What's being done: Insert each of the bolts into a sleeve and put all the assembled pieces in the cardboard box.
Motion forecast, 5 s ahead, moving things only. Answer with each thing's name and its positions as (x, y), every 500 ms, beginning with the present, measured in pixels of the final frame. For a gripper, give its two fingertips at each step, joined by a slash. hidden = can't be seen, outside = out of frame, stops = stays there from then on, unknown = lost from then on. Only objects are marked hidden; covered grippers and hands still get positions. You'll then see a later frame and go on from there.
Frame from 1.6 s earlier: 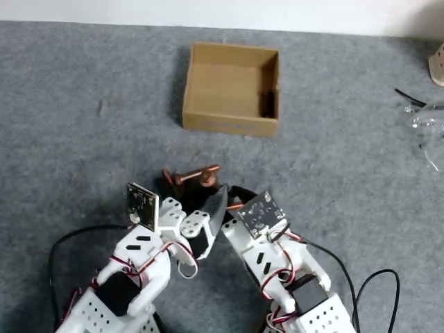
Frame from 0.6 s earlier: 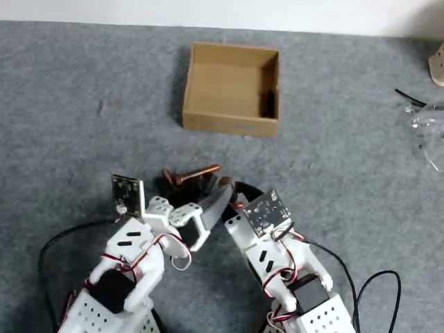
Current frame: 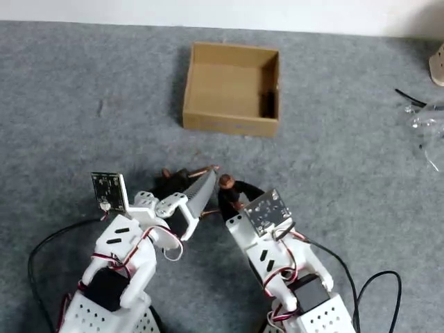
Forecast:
copper bolt: (232, 192) (240, 186) (247, 179) (253, 174) (253, 174) (253, 177) (245, 122) (253, 85) (255, 84) (246, 90) (234, 104)
black sleeve: (230, 191) (238, 186) (246, 180) (253, 175) (253, 176) (253, 178) (244, 123) (251, 86) hidden hidden (234, 106)
left gripper: (185, 170)/(214, 169) (172, 162)/(192, 162) (159, 153)/(170, 155) (146, 145)/(149, 146) stops
right gripper: (221, 191)/(236, 182) (229, 184)/(244, 176) (236, 177)/(252, 170) (243, 172)/(259, 165) (243, 173)/(259, 165) (243, 176)/(259, 168) (235, 125)/(250, 118) (244, 91)/(259, 87) (248, 90)/(262, 86) (251, 89)/(267, 86) (254, 87)/(276, 85)

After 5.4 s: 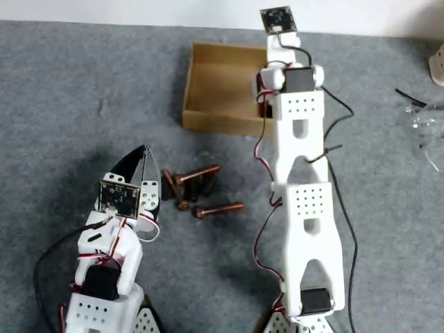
right gripper: (259, 81)/(282, 79) (274, 60)/(305, 56) (279, 38)/(323, 35) (270, 106)/(314, 98) (261, 159)/(299, 147) (246, 181)/(278, 167) (228, 196)/(256, 182) (200, 188)/(226, 178) (191, 186)/(216, 178) (192, 185)/(216, 180) (199, 184)/(221, 182)

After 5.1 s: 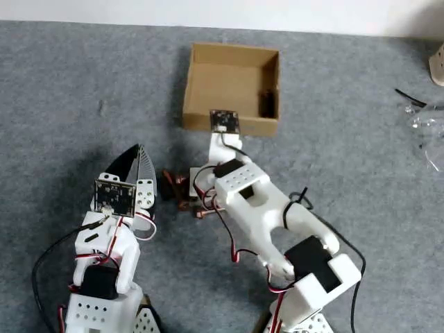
black sleeve: hidden hidden hidden hidden hidden hidden (241, 162) (248, 172) (258, 176) (263, 176) (264, 173)
left gripper: (138, 144)/(142, 145) (138, 144)/(142, 145) (138, 144)/(142, 145) (138, 144)/(142, 145) (138, 144)/(142, 145) (138, 144)/(142, 145) (141, 155)/(145, 156) (149, 166)/(158, 166) (155, 170)/(174, 167) (167, 175)/(190, 167) (173, 179)/(196, 169)
right gripper: (201, 184)/(223, 182) (201, 184)/(223, 182) (215, 182)/(232, 185) (213, 182)/(227, 185) (219, 176)/(233, 178) (226, 170)/(240, 172) (234, 163)/(249, 164) (241, 175)/(256, 176) (250, 180)/(266, 180) (255, 180)/(271, 180) (256, 177)/(272, 178)

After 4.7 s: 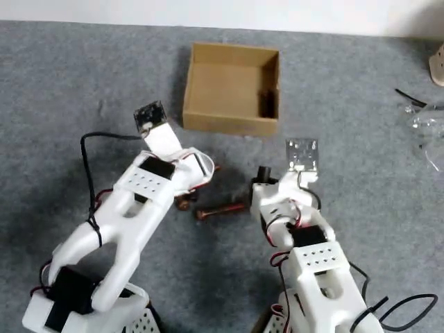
copper bolt: (197, 173) (197, 173) (197, 173) (197, 173) (194, 173) (192, 172) (190, 172) (189, 173) (188, 174) (182, 172) (172, 163)
left gripper: (173, 179)/(196, 169) (172, 179)/(195, 169) (171, 180)/(194, 168) (171, 180)/(192, 166) (173, 181)/(192, 166) (175, 181)/(193, 165) (177, 182)/(193, 166) (176, 182)/(191, 166) (175, 179)/(187, 166) (173, 171)/(181, 164) (163, 161)/(172, 155)

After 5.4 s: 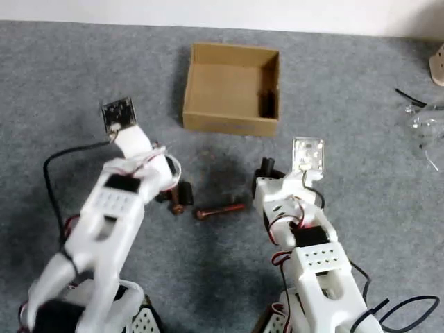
copper bolt: (164, 157) (161, 156) (157, 154) (167, 150) (192, 150) (206, 156) (200, 155) (206, 158) (207, 159) (207, 160) (205, 163)
black sleeve: (266, 169) (267, 168) (268, 167) (242, 174) (222, 181) (222, 181) (221, 180) (221, 181) (221, 182) (219, 185) (216, 188)
left gripper: (156, 153)/(165, 148) (153, 151)/(163, 147) (149, 150)/(160, 146) (159, 146)/(172, 141) (181, 146)/(197, 141) (193, 151)/(211, 147) (189, 150)/(205, 146) (194, 153)/(211, 149) (196, 154)/(212, 150) (196, 155)/(213, 151) (195, 159)/(210, 156)
right gripper: (257, 171)/(274, 173) (259, 171)/(275, 171) (260, 170)/(276, 170) (234, 177)/(249, 172) (214, 184)/(228, 176) (214, 184)/(228, 176) (214, 184)/(228, 176) (214, 184)/(228, 176) (213, 185)/(227, 177) (210, 188)/(223, 180) (209, 190)/(222, 182)

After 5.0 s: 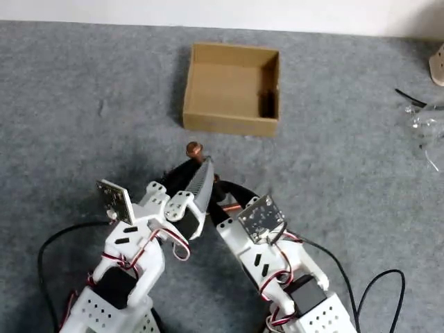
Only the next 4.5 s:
copper bolt: (205, 163) (208, 171) (210, 178) (218, 195) (224, 191) (231, 187) (237, 182) (237, 182) (246, 176) (248, 116)
black sleeve: (216, 188) (215, 189) (215, 189) (215, 189) (222, 187) (229, 184) (237, 181) (237, 181) (245, 176) (247, 114)
left gripper: (195, 159)/(210, 156) (200, 166)/(214, 165) (201, 171)/(215, 169) (190, 162)/(220, 167) (174, 171)/(195, 174) (158, 179)/(171, 181) (142, 187)/(146, 188) (133, 189)/(138, 190) stops
right gripper: (209, 190)/(222, 182) (207, 191)/(221, 182) (207, 191)/(221, 183) (207, 191)/(221, 183) (214, 188)/(228, 180) (221, 185)/(235, 177) (228, 182)/(242, 173) (228, 181)/(243, 173) (238, 177)/(253, 170) (241, 118)/(255, 113)

